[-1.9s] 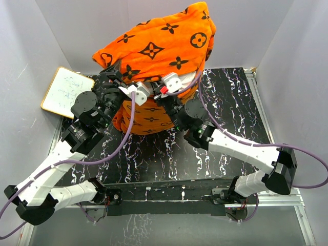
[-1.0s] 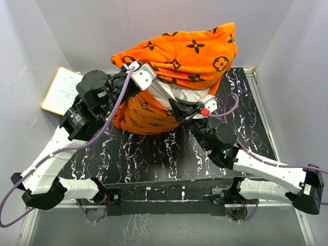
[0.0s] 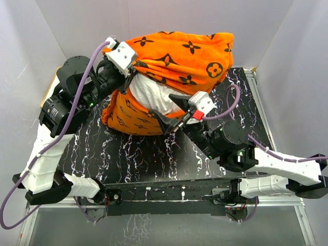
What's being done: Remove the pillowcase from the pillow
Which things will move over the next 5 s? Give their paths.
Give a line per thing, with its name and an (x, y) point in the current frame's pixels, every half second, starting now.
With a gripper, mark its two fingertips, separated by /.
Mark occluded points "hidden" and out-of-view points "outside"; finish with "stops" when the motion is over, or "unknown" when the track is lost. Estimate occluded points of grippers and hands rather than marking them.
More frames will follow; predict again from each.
orange patterned pillowcase: (169, 80) (170, 81) (161, 77) (155, 74) (163, 80) (159, 78) (153, 74) (152, 75) (151, 75) (153, 74) (154, 74)
white pillow: (163, 89) (163, 90) (160, 84) (156, 81) (164, 85) (160, 84) (154, 82) stops
robot's left gripper: (137, 65)/(140, 67) (145, 71)/(147, 73) (147, 70)/(149, 72) (145, 70)/(146, 72) (107, 47)/(108, 48) (142, 84)/(149, 101) (137, 84)/(145, 99) (133, 77)/(141, 96) (130, 75)/(139, 95) (128, 65)/(139, 81) (137, 62)/(140, 65)
robot's right gripper: (151, 109)/(167, 95) (140, 100)/(159, 87) (137, 83)/(161, 70) (143, 69)/(145, 68) (172, 71)/(174, 70) (145, 75)/(147, 74) (135, 80)/(138, 79) (135, 81)/(138, 80) (133, 84)/(135, 83) (136, 81)/(138, 80) (141, 77)/(144, 76)

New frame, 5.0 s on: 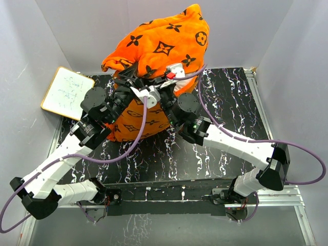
orange patterned pillowcase: (154, 74) (156, 74) (160, 78) (164, 83) (170, 92) (171, 95) (165, 89) (160, 84) (158, 83) (156, 79) (156, 77)
white pillow: (155, 82) (157, 82) (160, 84) (161, 91) (159, 100) (155, 101) (150, 95) (147, 90) (148, 89) (149, 86) (150, 85)
robot's left gripper: (137, 61)/(140, 65) (128, 49)/(136, 57) (132, 43)/(138, 48) (135, 55)/(139, 59) (142, 55)/(145, 57) (130, 54)/(149, 70) (105, 53)/(128, 75) (94, 68)/(115, 96) (125, 73)/(134, 95) (133, 76)/(134, 77) (133, 74)/(134, 76)
robot's right gripper: (142, 77)/(144, 76) (147, 78)/(150, 78) (155, 88)/(158, 87) (155, 105)/(157, 104) (136, 133)/(138, 131) (133, 141)/(134, 139) (130, 112)/(131, 111) (121, 105)/(122, 103) (125, 105)/(125, 104) (144, 88)/(151, 79) (161, 68)/(172, 59)

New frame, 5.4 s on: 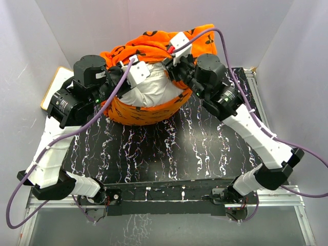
orange patterned pillowcase: (155, 76) (148, 71) (152, 76) (158, 82) (156, 84) (147, 85) (137, 87) (135, 89) stops
white pillow: (150, 84) (144, 81) (148, 83) (155, 87) (160, 92) (155, 86) (146, 78) (144, 83) (144, 85) (146, 87) (154, 91)
robot's left gripper: (133, 76)/(135, 78) (126, 85)/(127, 87) (124, 87)/(125, 90) (126, 90)/(126, 92) (129, 83)/(130, 85) (113, 60)/(115, 62) (125, 48)/(127, 50) (134, 60)/(136, 62) (137, 65)/(138, 67) (137, 61)/(146, 74) (126, 57)/(144, 75)
robot's right gripper: (163, 60)/(171, 54) (158, 47)/(170, 39) (171, 40)/(183, 36) (189, 49)/(197, 48) (198, 70)/(204, 72) (232, 90)/(237, 92) (213, 49)/(231, 43) (138, 83)/(150, 59) (143, 78)/(155, 53) (148, 76)/(150, 73) (178, 89)/(179, 87)

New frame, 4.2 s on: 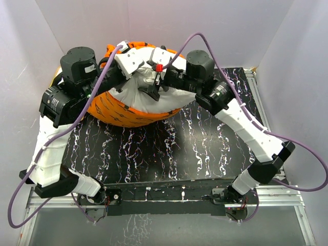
orange patterned pillowcase: (133, 90) (135, 90) (137, 90) (137, 90) (135, 88) (136, 82) (139, 78) (140, 79) (136, 82) (134, 86) (136, 86)
white pillow: (142, 85) (150, 89) (157, 93) (160, 95) (160, 95) (157, 99) (156, 103) (158, 104) (160, 103) (161, 100) (163, 96)
robot's left gripper: (137, 67)/(138, 69) (130, 49)/(149, 71) (120, 55)/(136, 69) (139, 62)/(151, 74) (145, 71)/(148, 72) (148, 74)/(149, 74) (159, 79)/(160, 80) (159, 80)/(160, 80) (153, 82)/(154, 82) (149, 83)/(150, 83) (140, 81)/(141, 81)
robot's right gripper: (137, 89)/(145, 64) (176, 80)/(177, 79) (179, 92)/(180, 90) (178, 93)/(180, 92) (176, 95)/(178, 92) (164, 112)/(175, 98) (162, 119)/(176, 102) (148, 114)/(166, 102) (158, 105)/(171, 98) (182, 109)/(184, 108) (195, 104)/(197, 104)

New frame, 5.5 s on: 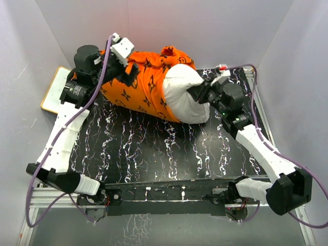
orange patterned pillowcase: (136, 84) (143, 77) (143, 77) (143, 79) (143, 102) (143, 105) (140, 106) (132, 98) (127, 95) (124, 93) (129, 93)
white pillow: (164, 91) (160, 98) (158, 99) (158, 103) (160, 119) (162, 121) (163, 122) (165, 99) (162, 91) (158, 88) (150, 77)
robot's left gripper: (127, 56)/(141, 71) (161, 71)/(167, 96) (159, 79)/(166, 99) (156, 76)/(166, 98) (139, 70)/(147, 99) (150, 80)/(156, 107) (162, 106)/(162, 114) (162, 74)/(163, 76) (153, 65)/(154, 67) (145, 62)/(146, 64) (140, 60)/(141, 62)
robot's right gripper: (187, 88)/(189, 87) (162, 73)/(164, 72) (159, 78)/(161, 77) (156, 82)/(158, 81) (153, 93)/(153, 91) (152, 103)/(151, 101) (151, 106)/(151, 104) (164, 82)/(175, 65) (197, 97)/(215, 90) (195, 116)/(209, 110) (186, 86)/(188, 85)

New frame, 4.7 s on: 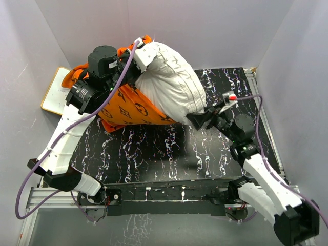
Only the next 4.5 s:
orange patterned pillowcase: (122, 93) (134, 93) (161, 104) (152, 102) (148, 105) stops
white pillow: (155, 87) (145, 68) (156, 68) (136, 73) (126, 84) (127, 89) stops
robot's left gripper: (144, 62)/(146, 64) (131, 53)/(133, 55) (112, 39)/(135, 57) (67, 22)/(106, 41) (135, 53)/(149, 80) (122, 61)/(138, 86) (122, 63)/(137, 84) (134, 73)/(136, 75) (133, 75)/(134, 77) (131, 76)/(132, 78)
robot's right gripper: (187, 114)/(198, 108) (189, 52)/(190, 52) (189, 33)/(191, 32) (155, 41)/(156, 39) (128, 61)/(129, 59) (128, 71)/(128, 69) (128, 74)/(128, 71) (159, 74)/(172, 62) (163, 79)/(174, 75) (177, 79)/(186, 74)

